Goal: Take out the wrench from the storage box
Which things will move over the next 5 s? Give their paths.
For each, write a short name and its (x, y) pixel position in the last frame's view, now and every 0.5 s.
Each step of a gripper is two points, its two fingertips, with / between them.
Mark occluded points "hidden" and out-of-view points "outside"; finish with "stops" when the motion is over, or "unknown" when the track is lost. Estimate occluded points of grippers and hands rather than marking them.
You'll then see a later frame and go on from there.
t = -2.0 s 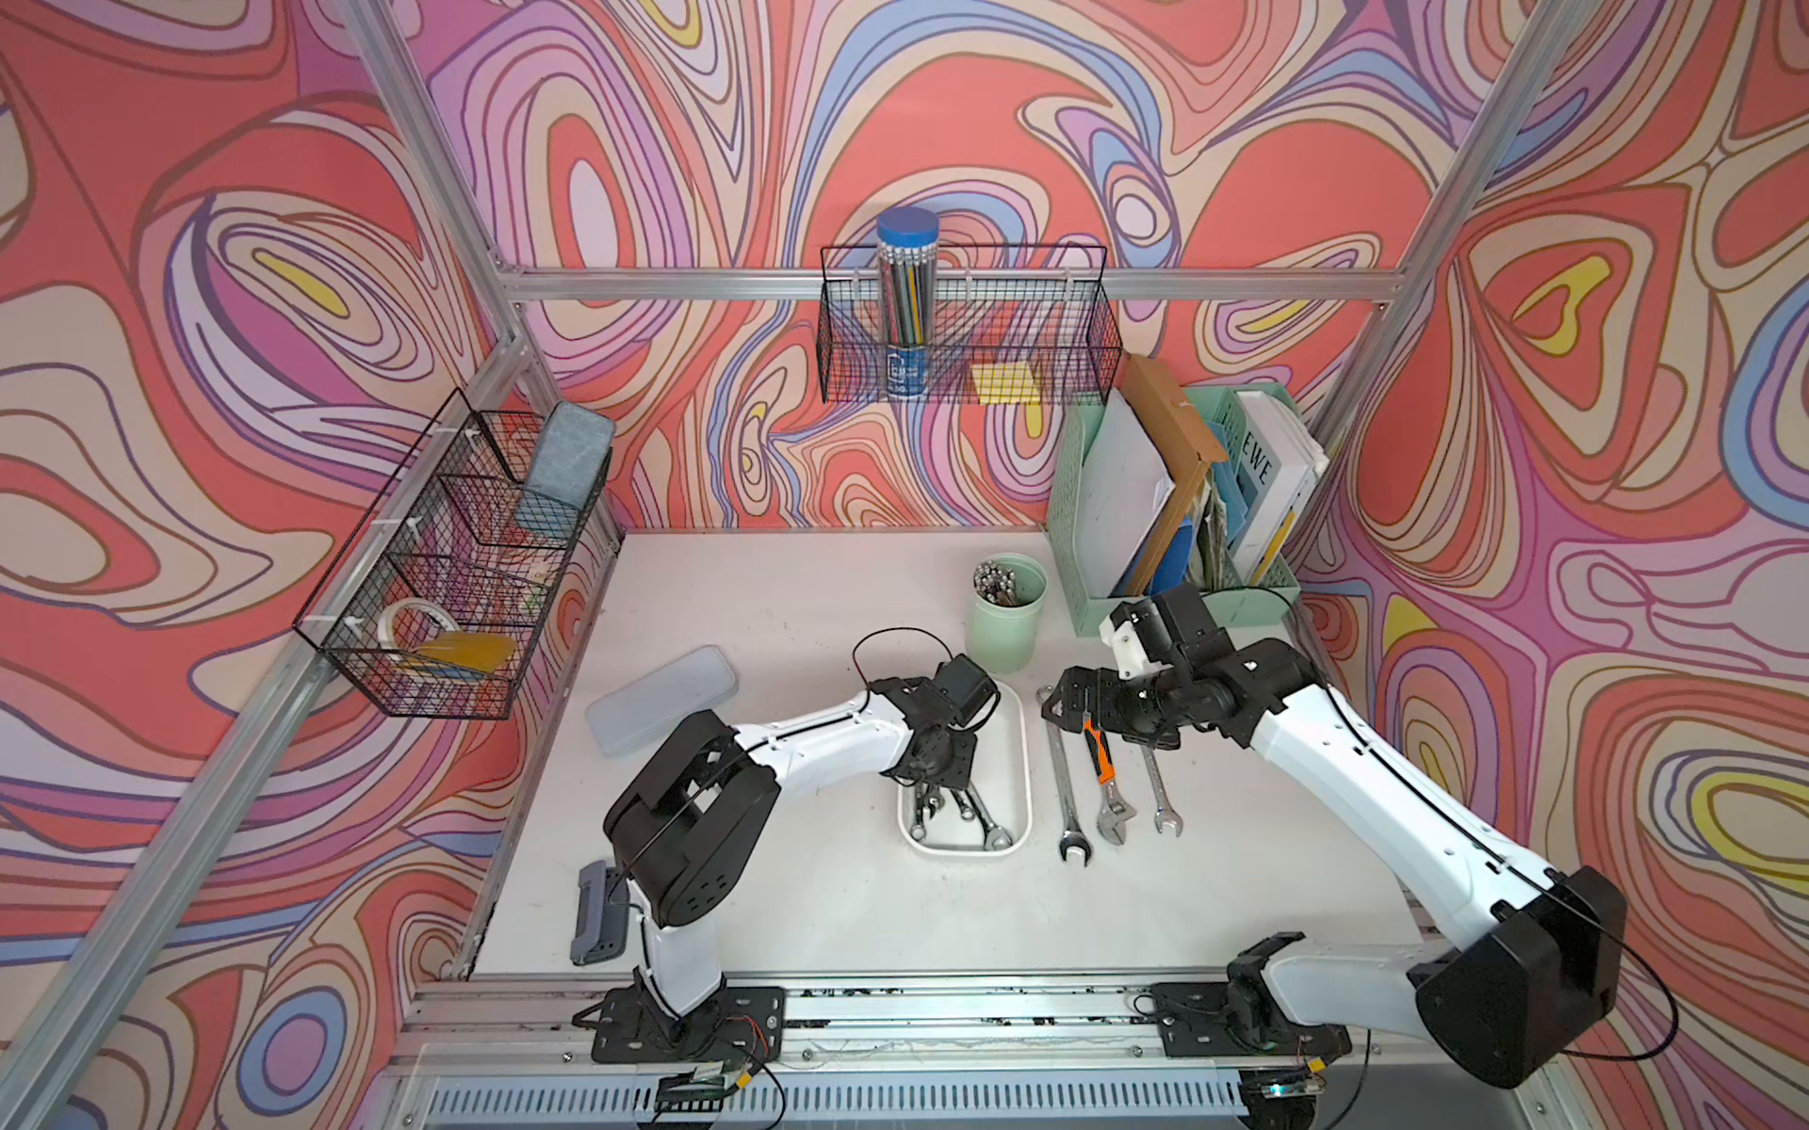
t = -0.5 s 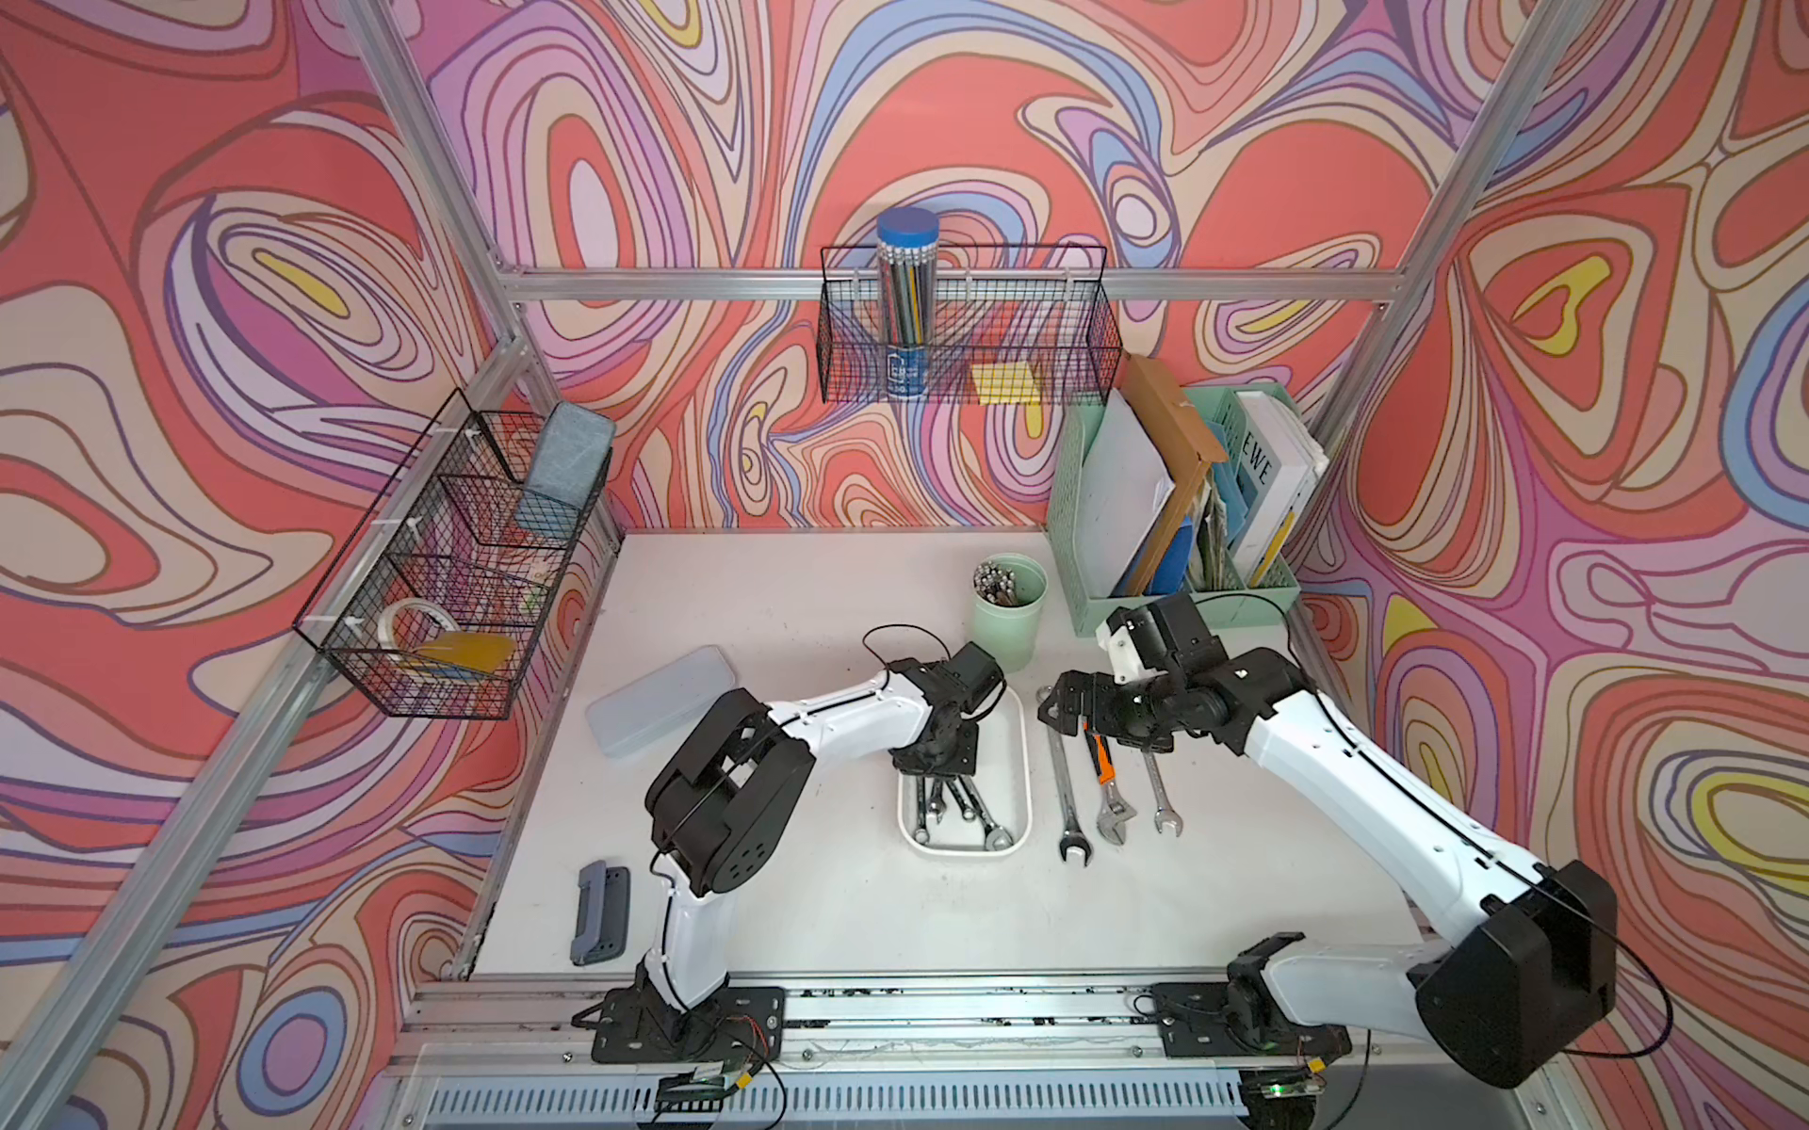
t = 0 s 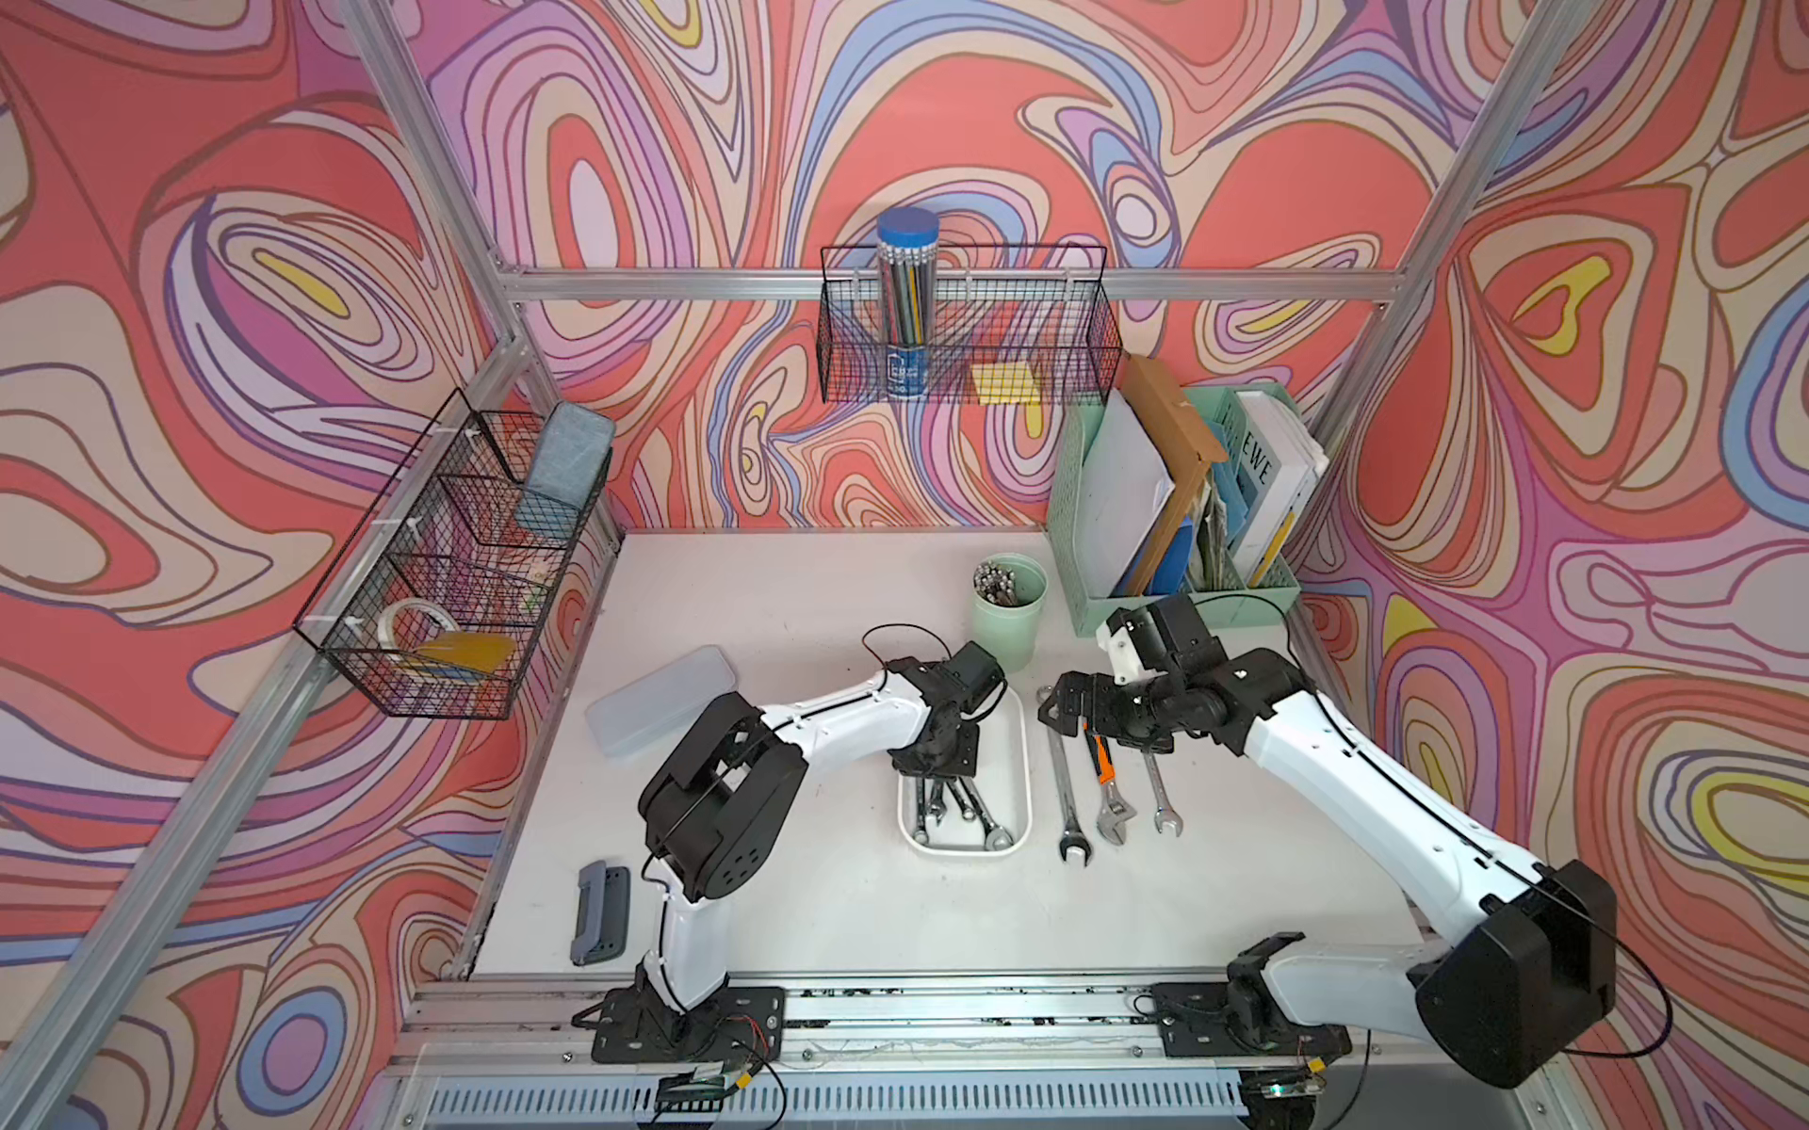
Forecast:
medium silver wrench: (936, 783) (930, 768) (881, 764) (859, 772) (867, 779) stops
robot's left gripper: (940, 769)/(947, 770) (940, 746)/(947, 747) (870, 734)/(878, 734) (862, 776)/(869, 777) (867, 783)/(878, 783) (865, 786)/(882, 787) (866, 741)/(893, 742) (924, 763)/(952, 768) (912, 771)/(941, 776) (919, 779)/(943, 782) (933, 782)/(952, 784)

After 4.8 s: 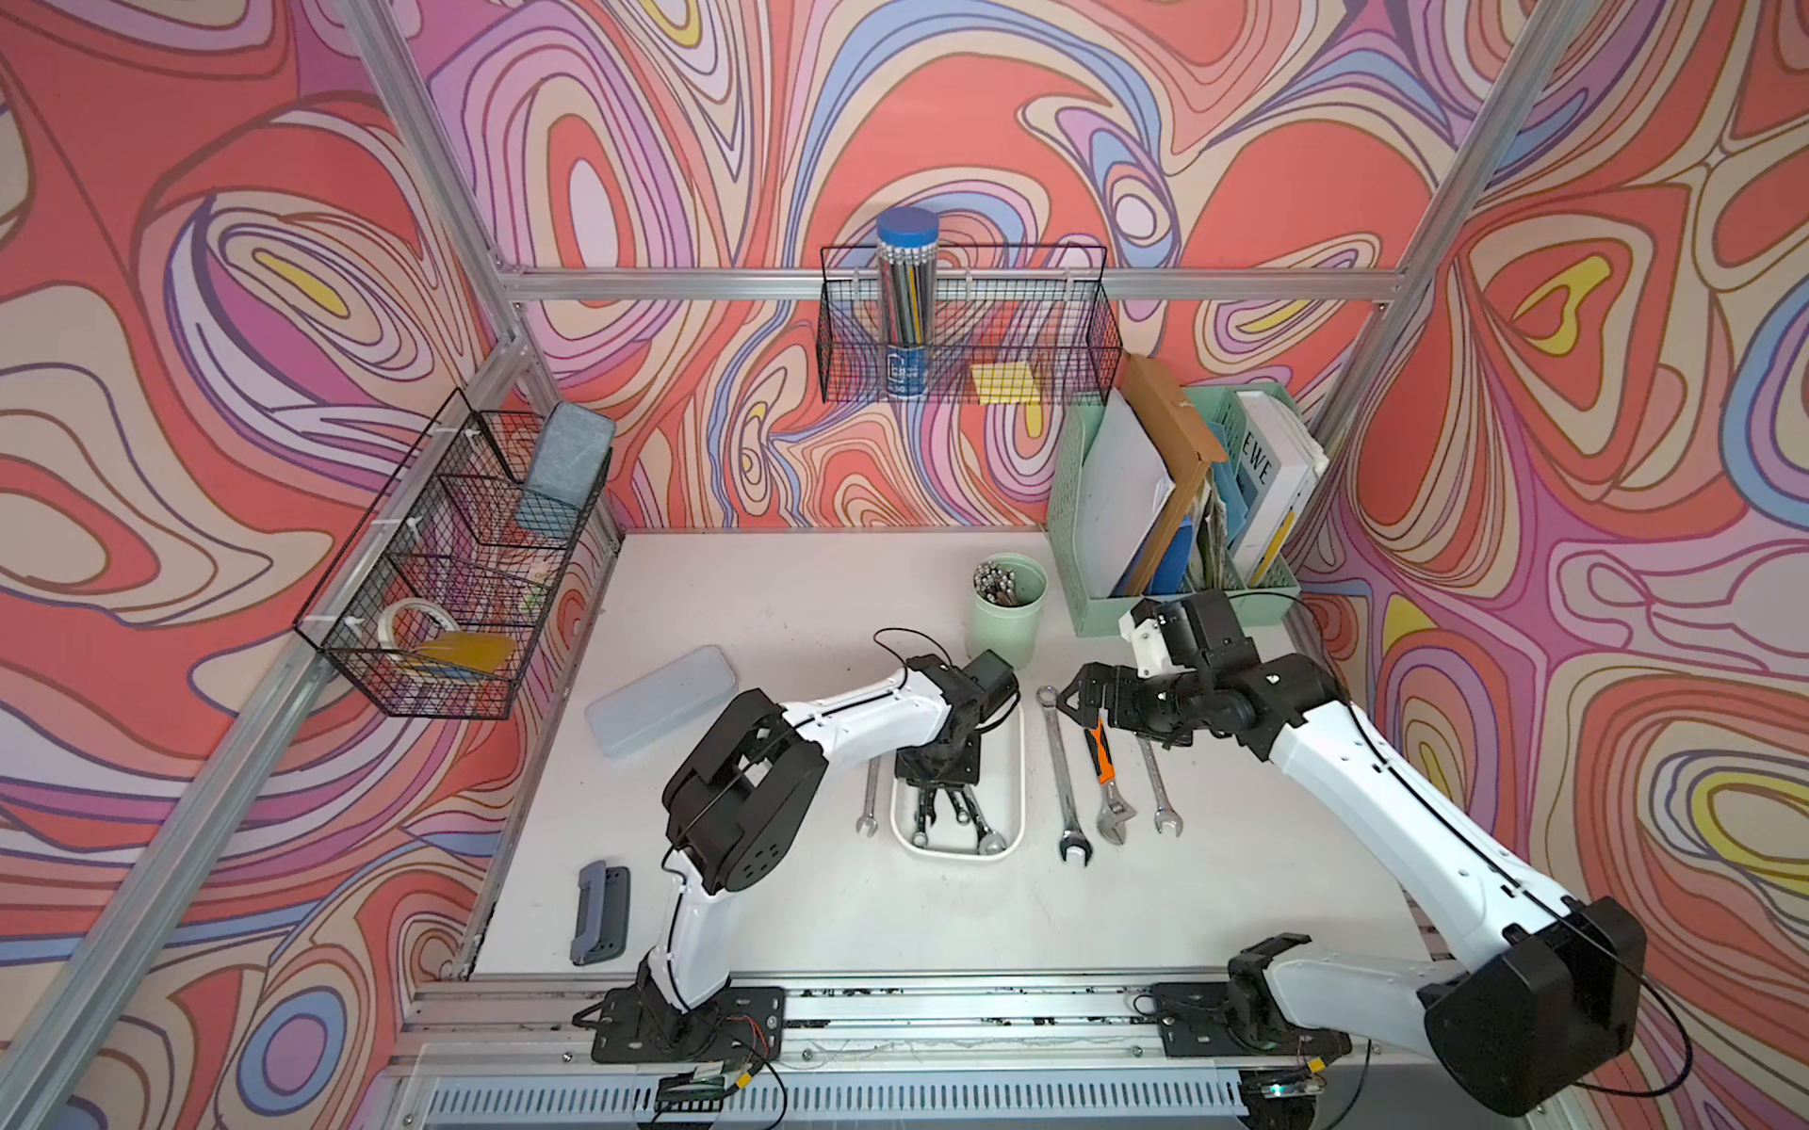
long silver wrench: (941, 768) (941, 768) (941, 768) (941, 768) (941, 768) (946, 773) (954, 781) (963, 788) stops
robot's left gripper: (928, 782)/(946, 784) (933, 779)/(955, 783) (939, 749)/(962, 755) (939, 762)/(956, 767) (942, 770)/(961, 775) (953, 772)/(955, 773) (945, 775)/(955, 778) (968, 773)/(993, 780) (975, 782)/(1000, 789) (982, 792)/(990, 795) (976, 789)/(983, 791)

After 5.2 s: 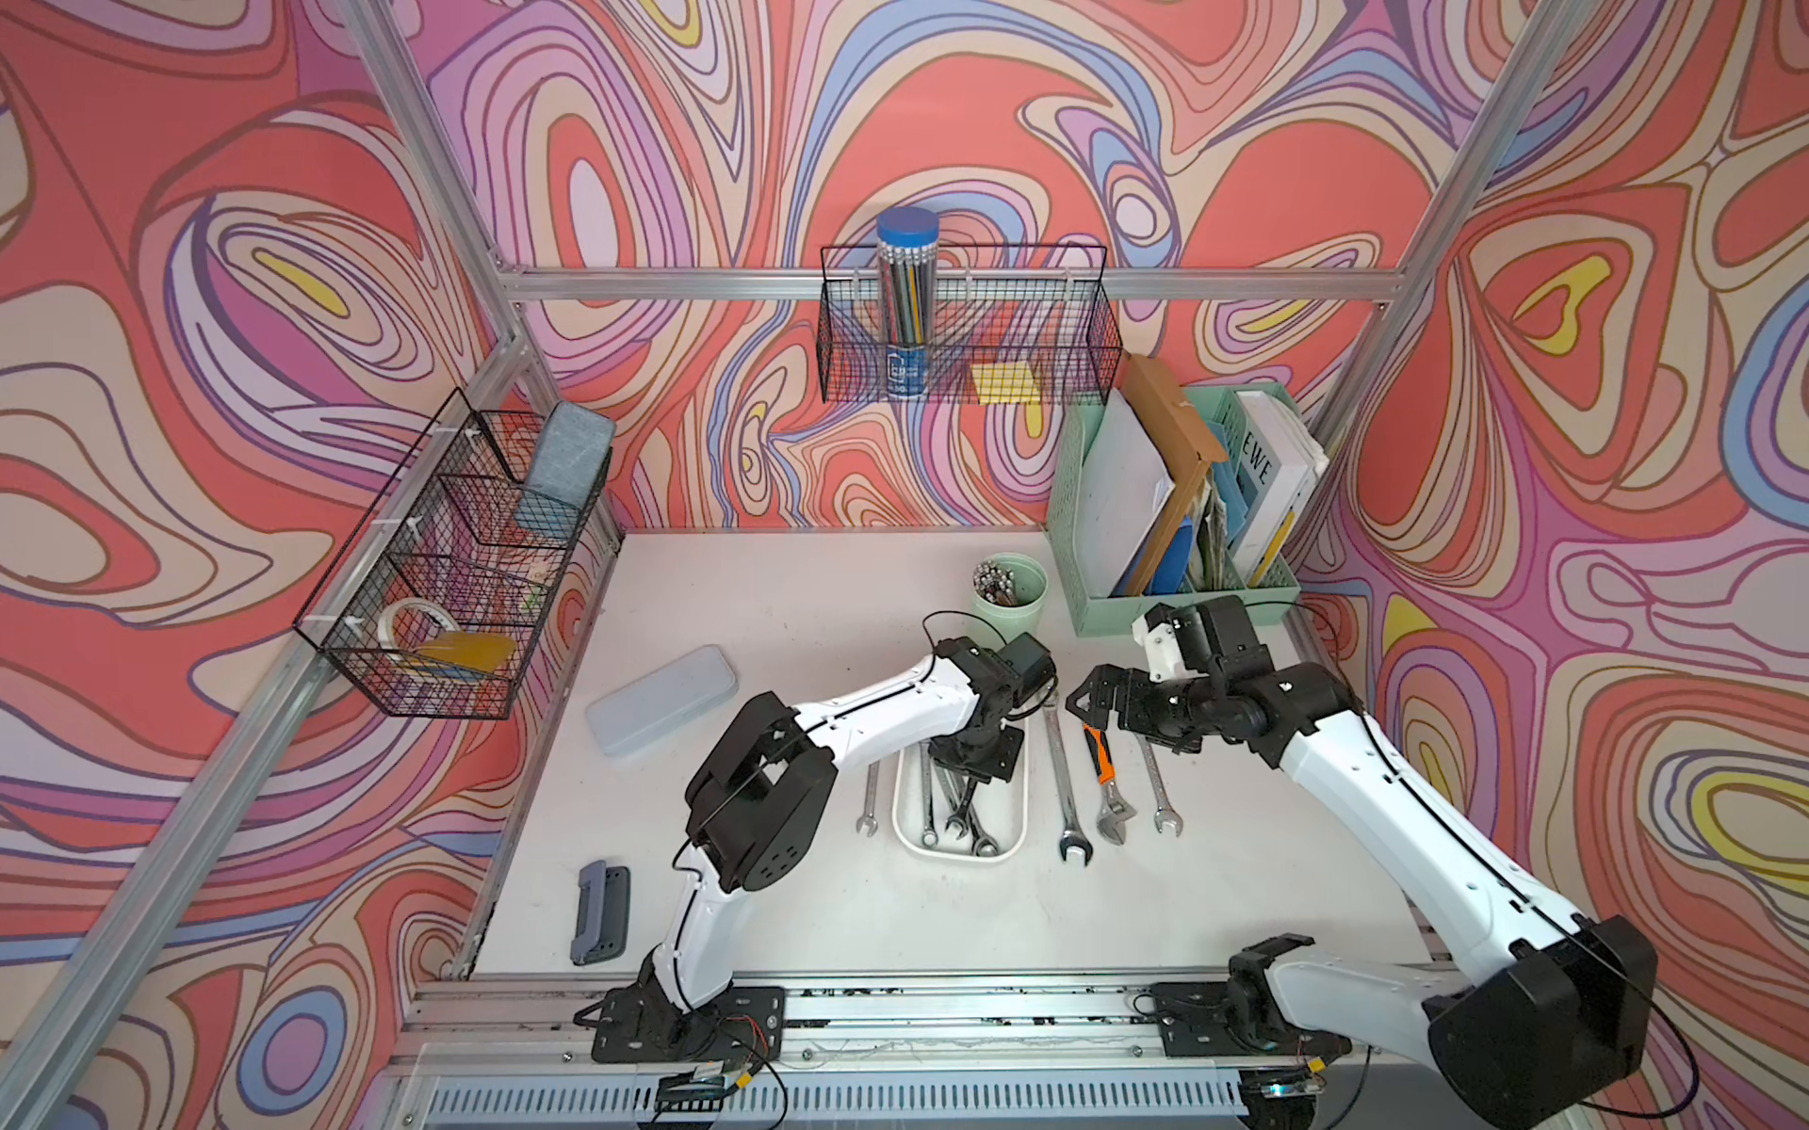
long silver wrench: (969, 780) (890, 737) (854, 768) (840, 781) stops
robot's left gripper: (976, 773)/(983, 776) (892, 727)/(900, 728) (836, 772)/(843, 773) (838, 776)/(849, 777) (834, 778)/(855, 779) (904, 737)/(932, 740) (939, 776)/(966, 780) (921, 782)/(942, 786) (920, 799)/(940, 802) (936, 804)/(939, 804) (939, 794)/(945, 794)

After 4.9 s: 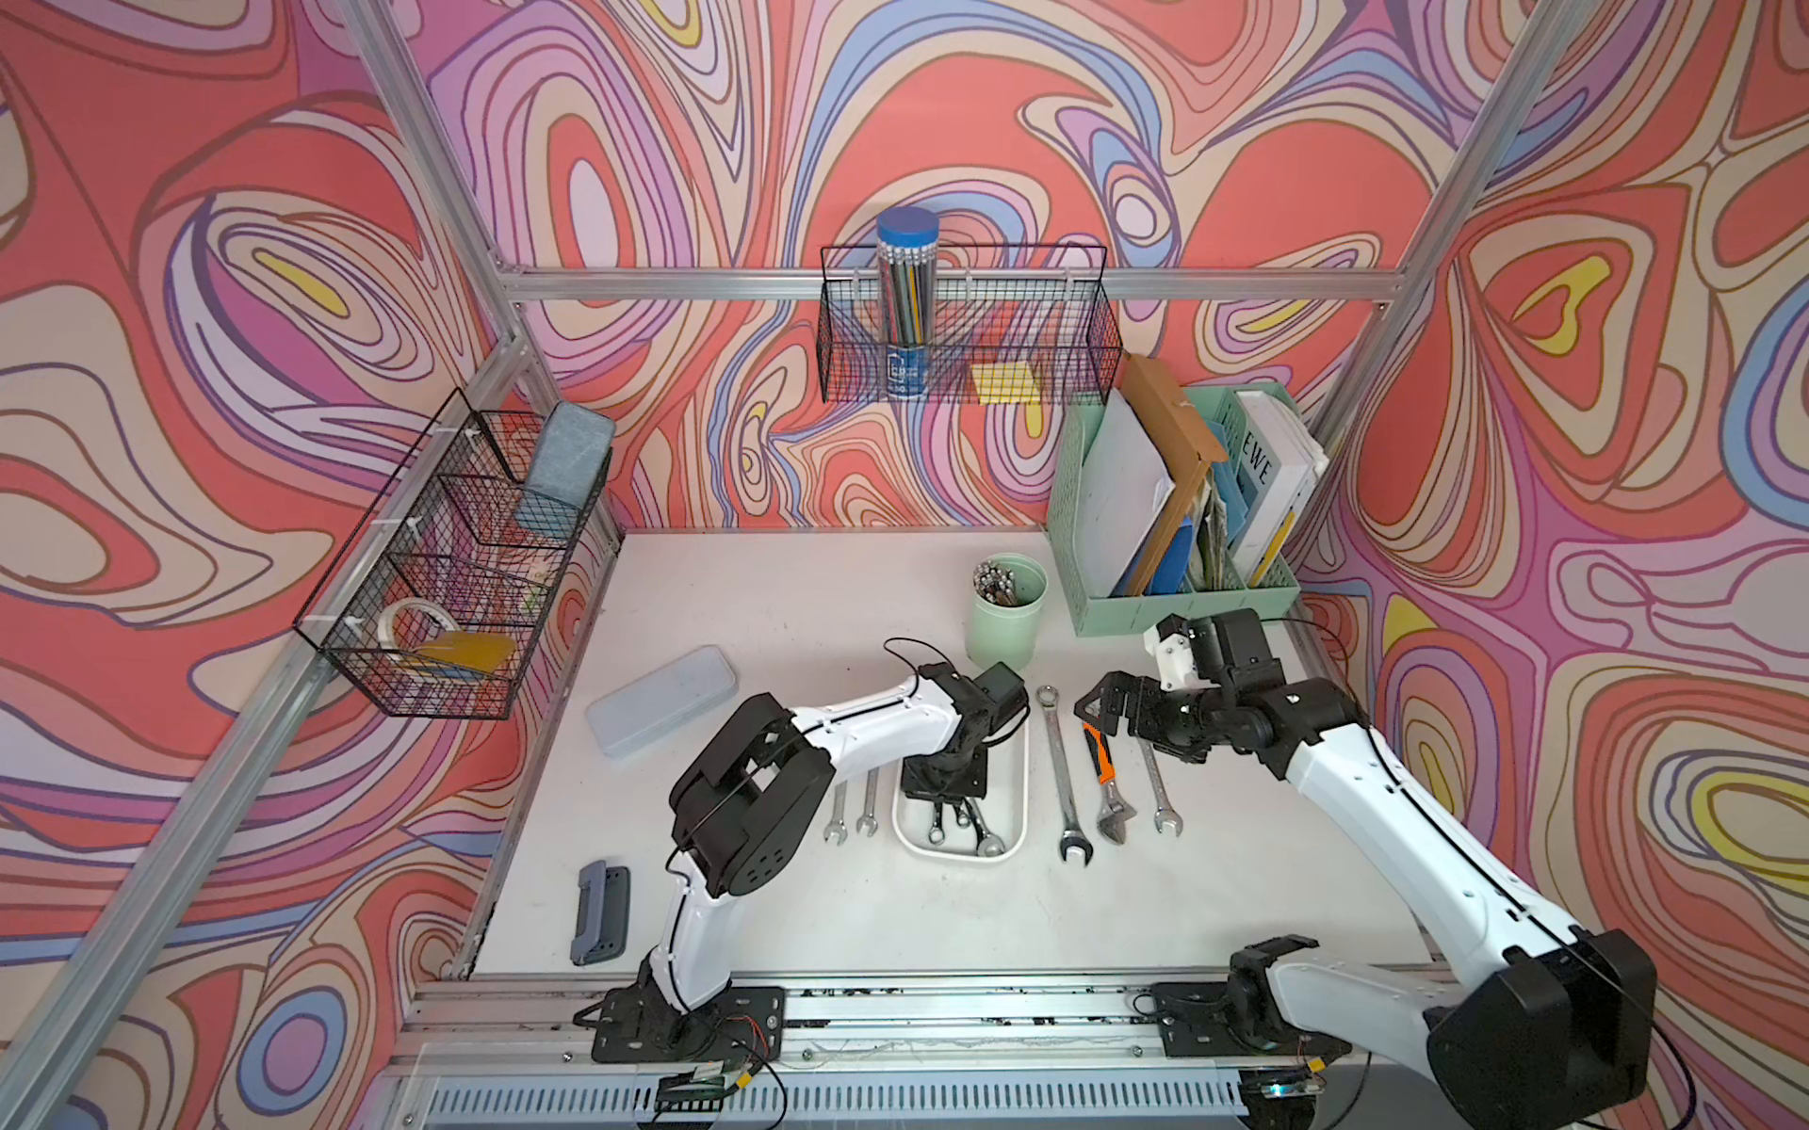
small silver wrench: (939, 788) (894, 762) (849, 748) (810, 764) (801, 769) (806, 771) hidden hidden hidden hidden hidden
robot's left gripper: (938, 797)/(944, 797) (939, 754)/(946, 754) (845, 750)/(852, 751) (813, 767)/(819, 768) (802, 778)/(807, 779) (800, 779)/(822, 782) (827, 728)/(858, 730) (922, 773)/(953, 775) (934, 788)/(958, 788) (939, 792)/(955, 792) (941, 786)/(942, 786)

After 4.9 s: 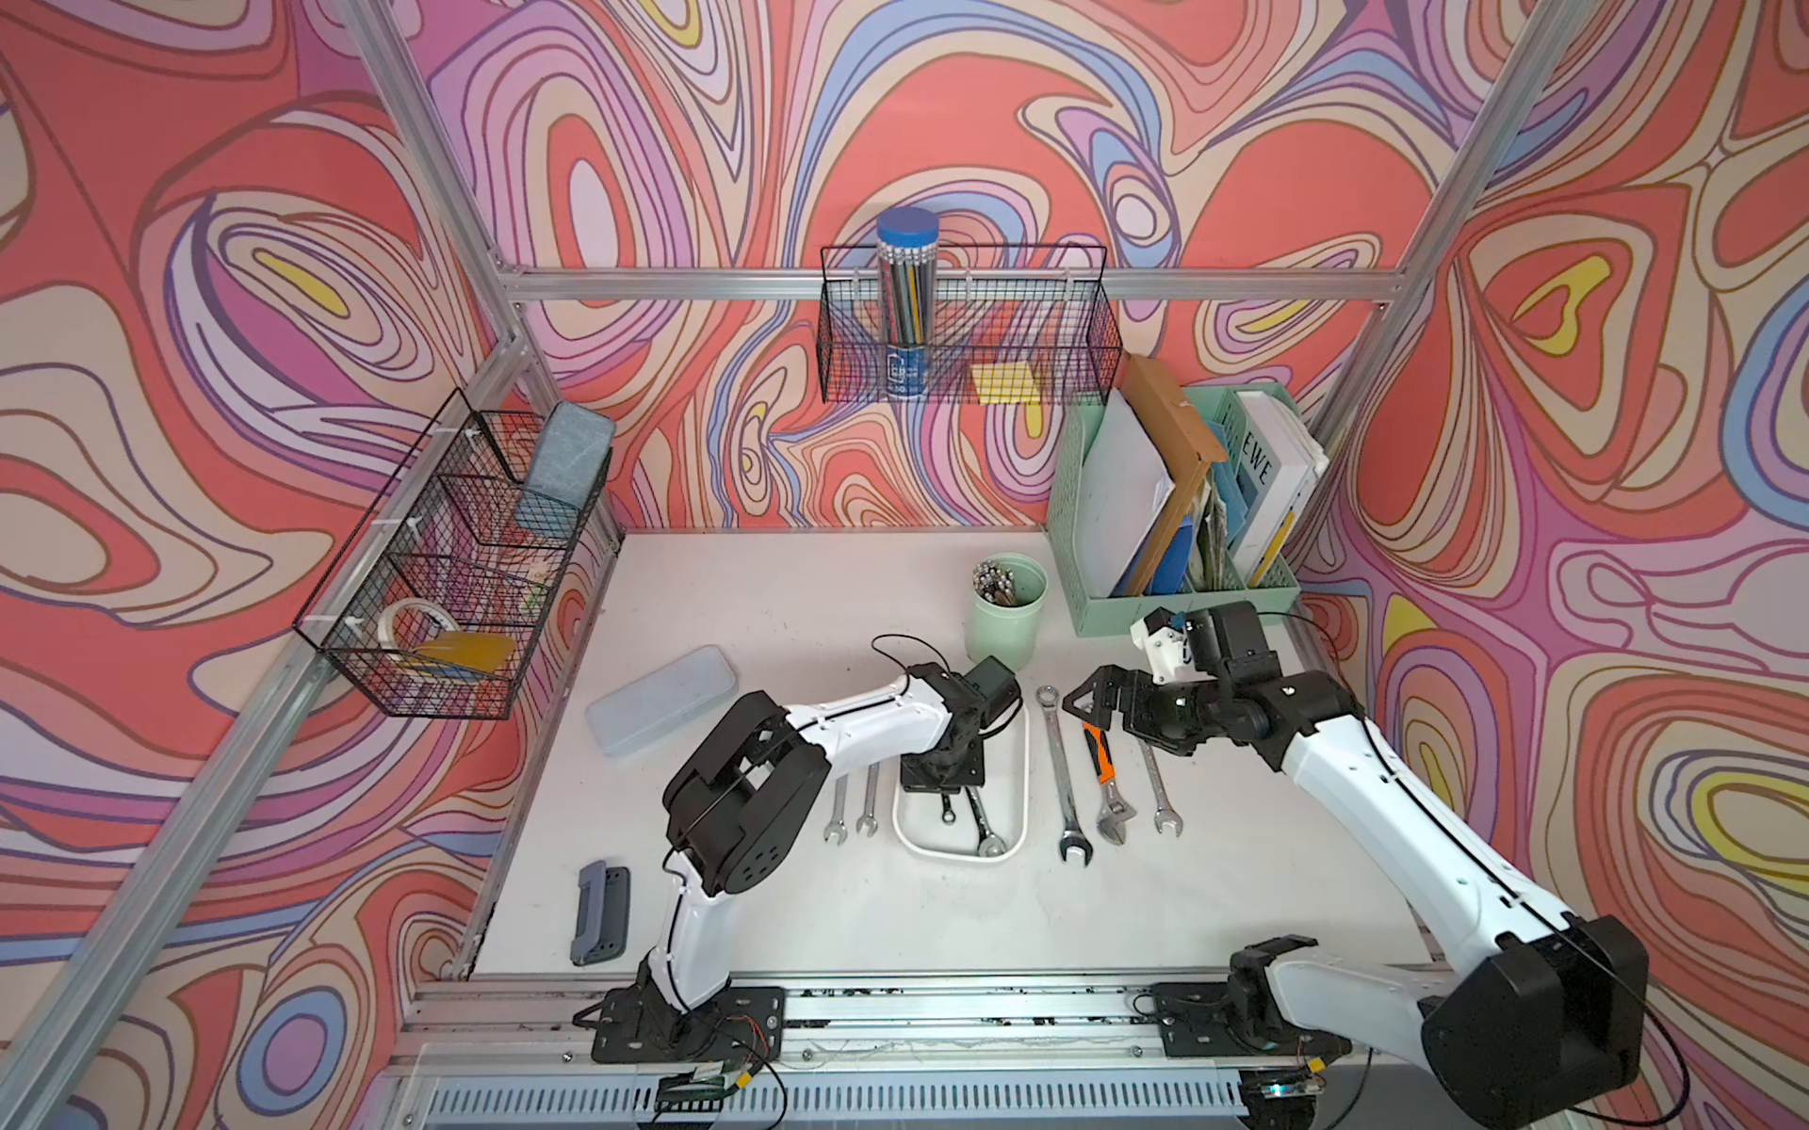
thin silver wrench: (941, 777) (941, 777) (943, 777) (948, 777) (952, 777) (964, 777) (986, 777) stops
robot's left gripper: (942, 786)/(943, 786) (934, 784)/(948, 784) (934, 781)/(958, 782) (939, 792)/(959, 793) (950, 789)/(955, 789) (937, 789)/(954, 790) (941, 789)/(943, 790) (931, 783)/(951, 785) (949, 766)/(980, 764) (958, 776)/(968, 775) (957, 775)/(966, 774)

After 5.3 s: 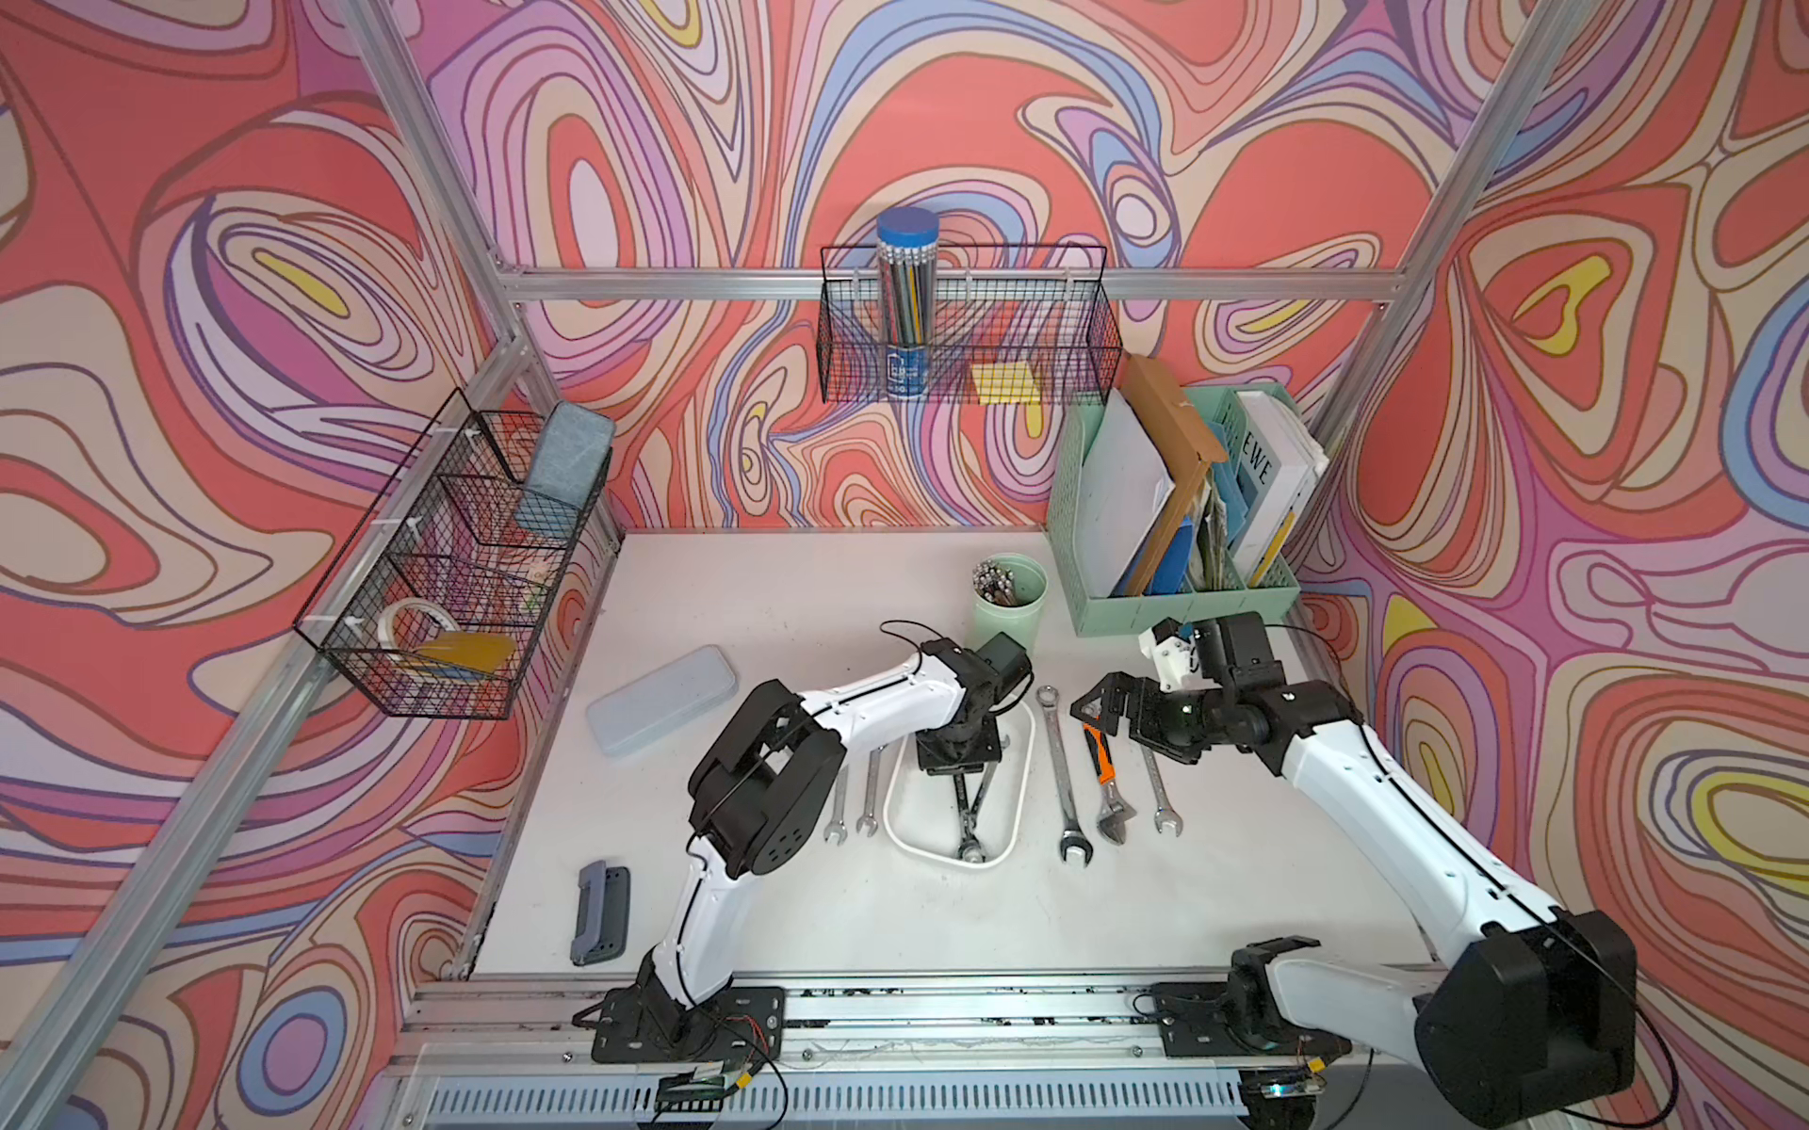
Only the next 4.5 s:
large silver wrench: (961, 788) (956, 782) (924, 764) (817, 772) (774, 777) (772, 777) (772, 777) (772, 777) (772, 777) hidden
robot's left gripper: (955, 770)/(965, 769) (950, 757)/(960, 756) (920, 723)/(931, 723) (811, 743)/(821, 742) (766, 750)/(776, 750) (770, 759)/(779, 759) (767, 754)/(792, 755) (884, 739)/(915, 745) (951, 786)/(983, 796) (966, 792)/(992, 801)

